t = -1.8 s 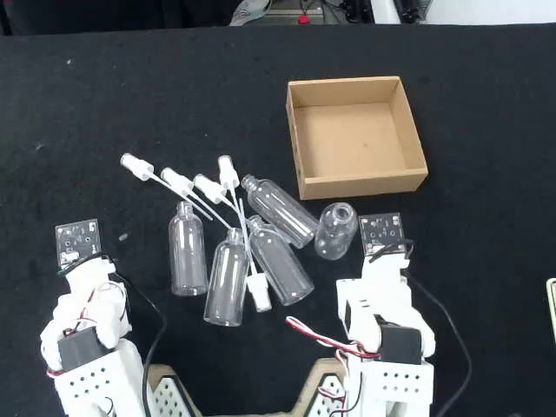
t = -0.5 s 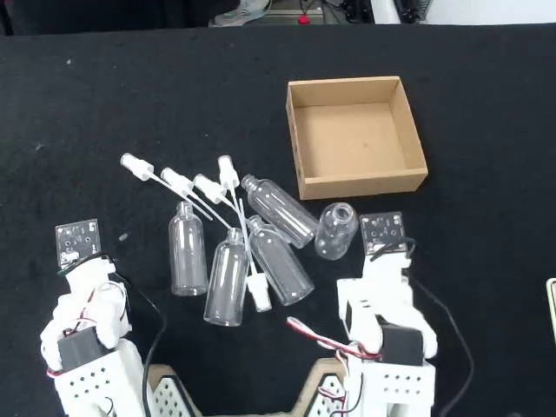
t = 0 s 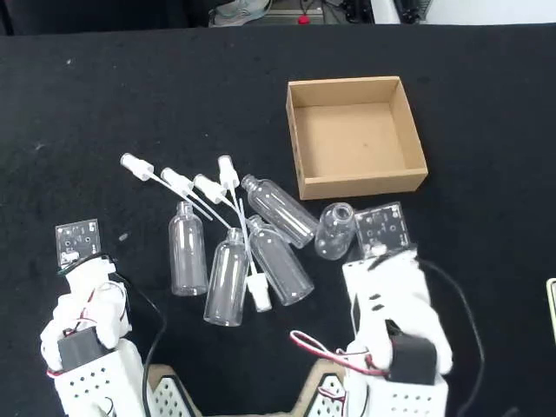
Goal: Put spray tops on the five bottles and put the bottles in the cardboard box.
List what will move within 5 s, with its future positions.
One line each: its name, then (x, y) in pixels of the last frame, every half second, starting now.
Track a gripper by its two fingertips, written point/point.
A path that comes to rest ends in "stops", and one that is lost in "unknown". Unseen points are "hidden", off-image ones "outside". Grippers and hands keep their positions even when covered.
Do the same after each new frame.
clear plastic bottle: (336, 231) (336, 231) (338, 226) (345, 217) (364, 214) (362, 214) (360, 215) (359, 215) (359, 215) (359, 215) (323, 214)
clear plastic bottle: (188, 250) (188, 250) (188, 250) (188, 250) (188, 250) (188, 250) (188, 250) (188, 250) (188, 250) (175, 267) (171, 276)
white spray top with tube: (156, 179) (156, 179) (156, 179) (156, 179) (156, 179) (156, 179) (156, 179) (156, 179) (156, 179) (149, 189) (126, 149)
left gripper: (101, 271)/(109, 271) (101, 271)/(109, 271) (101, 271)/(109, 271) (101, 271)/(109, 271) (100, 264)/(111, 263) (98, 227)/(120, 224) (95, 191)/(128, 185) (101, 169)/(144, 158) (115, 175)/(154, 158) (124, 177)/(147, 165) (106, 118)/(124, 111)
right gripper: (353, 243)/(387, 236) (330, 232)/(400, 221) (322, 221)/(400, 212) (328, 210)/(392, 207) (347, 201)/(387, 199) (343, 205)/(386, 198) (339, 209)/(385, 198) (337, 211)/(384, 197) (337, 211)/(384, 197) (337, 211)/(384, 197) (302, 215)/(346, 195)

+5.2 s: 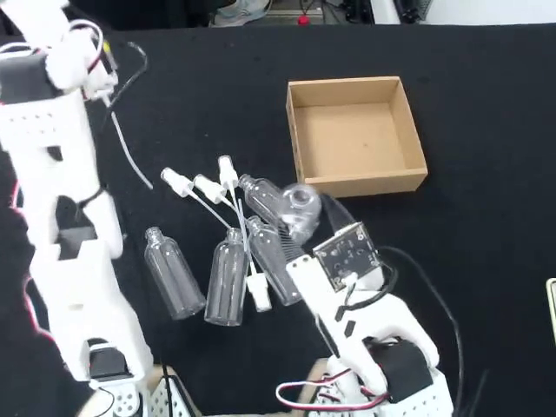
clear plastic bottle: (299, 213) (260, 219) (259, 221) (260, 221) (285, 195) (310, 170) (334, 119) (319, 106) (316, 99) stops
white spray top with tube: (113, 117) (160, 109) (255, 117) (274, 139) (299, 141) (324, 143) (343, 94) (323, 84) (318, 76) (317, 73) (319, 72)
left gripper: (92, 80)/(110, 73) (127, 57)/(168, 51) (242, 62)/(281, 67) (270, 89)/(303, 100) (193, 128)/(234, 132) (116, 168)/(164, 163) (105, 201)/(149, 192) (108, 204)/(151, 196) (109, 206)/(152, 198) stops
right gripper: (279, 217)/(321, 193) (235, 221)/(271, 188) (235, 222)/(272, 189) (235, 222)/(272, 189) (261, 196)/(305, 168) (288, 169)/(339, 148) (315, 114)/(360, 103) (302, 106)/(339, 97) (298, 98)/(335, 91) (297, 93)/(334, 87) (297, 91)/(334, 86)

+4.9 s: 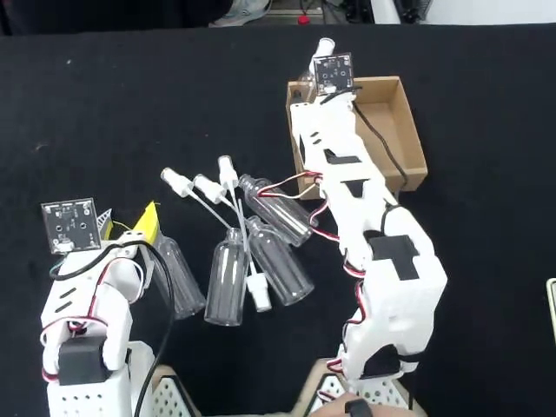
right gripper: (296, 91)/(334, 86) (298, 92)/(335, 87) (299, 96)/(345, 89) (299, 100)/(357, 95) (302, 100)/(367, 97) (322, 144)/(393, 135) (260, 207)/(316, 178) (248, 220)/(297, 188) (254, 219)/(296, 191) (257, 217)/(289, 195) (316, 154)/(349, 145)

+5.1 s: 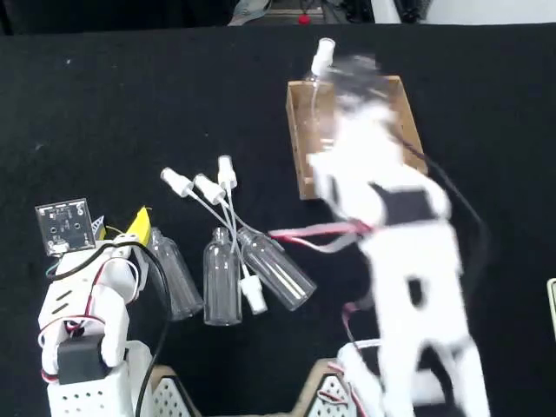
clear plastic bottle: hidden (470, 195) (495, 186) (508, 178) (496, 187) (491, 197) (486, 208) (481, 219) stops
left gripper: (103, 216)/(144, 207) (103, 216)/(144, 207) (103, 216)/(144, 207) (116, 216)/(157, 210) (122, 216)/(162, 210) stops
right gripper: (330, 139)/(365, 133) (453, 180)/(489, 193) (475, 166)/(524, 189) (489, 157)/(536, 180) (479, 168)/(523, 190) (474, 176)/(523, 201) (468, 185)/(523, 212) (461, 195)/(522, 223) (471, 190)/(538, 221) (473, 189)/(544, 218) (469, 198)/(539, 226)

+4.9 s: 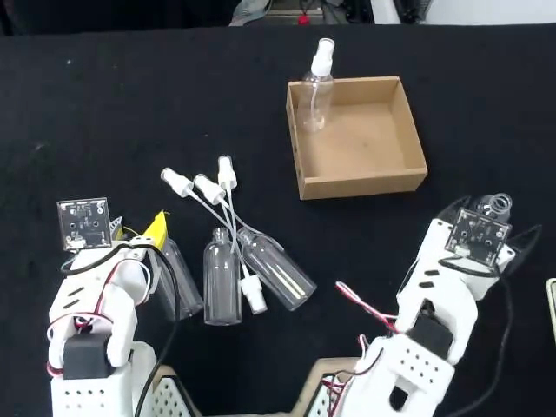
clear plastic bottle: (481, 219) (481, 219) hidden hidden hidden hidden hidden (465, 189) (358, 199) (281, 217) (282, 215)
left gripper: (122, 216)/(162, 210) (122, 216)/(162, 210) (122, 216)/(162, 210) (122, 216)/(162, 210) (122, 216)/(162, 210) (122, 216)/(162, 210) (122, 216)/(162, 210) (122, 216)/(162, 210) (115, 212)/(157, 205) (96, 206)/(139, 200) (112, 201)/(153, 190)
right gripper: (470, 196)/(541, 226) (465, 203)/(529, 228) (467, 202)/(545, 233) (464, 198)/(541, 229) (465, 196)/(532, 224) (468, 194)/(522, 218) (467, 189)/(512, 209) (454, 173)/(498, 187) (339, 192)/(384, 183) (258, 219)/(303, 192) (258, 219)/(305, 191)

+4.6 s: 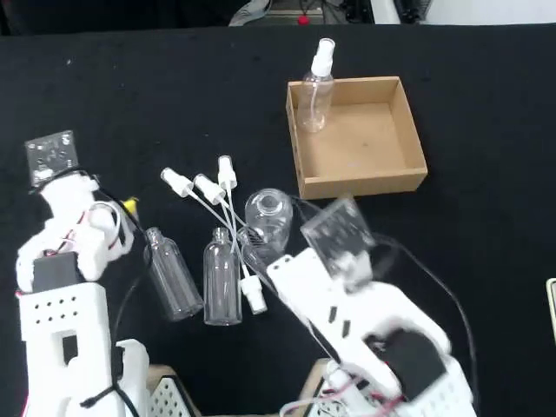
clear plastic bottle: (268, 221) (285, 214) (302, 207) (312, 202) (312, 202) (296, 210) (291, 210) stops
white spray top with tube: (192, 195) (192, 195) (192, 195) (187, 194) (175, 194) (140, 116) (193, 101) (205, 127) (249, 127) (275, 137) (288, 174)
left gripper: (91, 204)/(135, 199) (117, 200)/(158, 188) (142, 195)/(181, 176) (156, 189)/(189, 169) (152, 181)/(171, 167) (117, 92)/(136, 81) (165, 66)/(199, 62) (174, 91)/(212, 90) (221, 96)/(260, 105) (256, 106)/(290, 119) (277, 126)/(318, 147)
right gripper: (244, 224)/(290, 195) (262, 217)/(308, 191) (279, 210)/(326, 187) (289, 206)/(337, 184) (289, 206)/(337, 184) (275, 215)/(320, 189) (269, 216)/(314, 190) stops

